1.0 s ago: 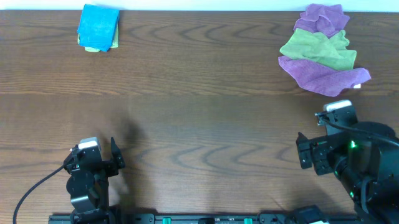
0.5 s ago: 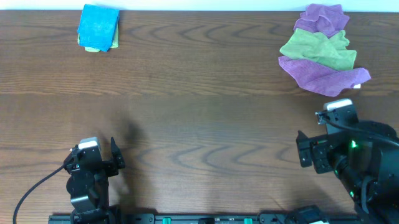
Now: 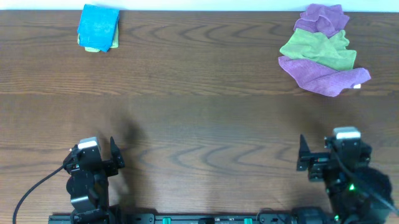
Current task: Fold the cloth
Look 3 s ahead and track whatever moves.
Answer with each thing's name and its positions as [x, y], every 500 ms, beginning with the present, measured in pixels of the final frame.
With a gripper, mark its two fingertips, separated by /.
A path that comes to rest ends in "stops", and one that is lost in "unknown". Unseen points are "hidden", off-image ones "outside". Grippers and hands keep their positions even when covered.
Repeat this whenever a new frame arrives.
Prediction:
right gripper: [302, 134]/[345, 136] [290, 141]/[329, 149] [286, 143]/[322, 149] [283, 144]/[319, 150] stops

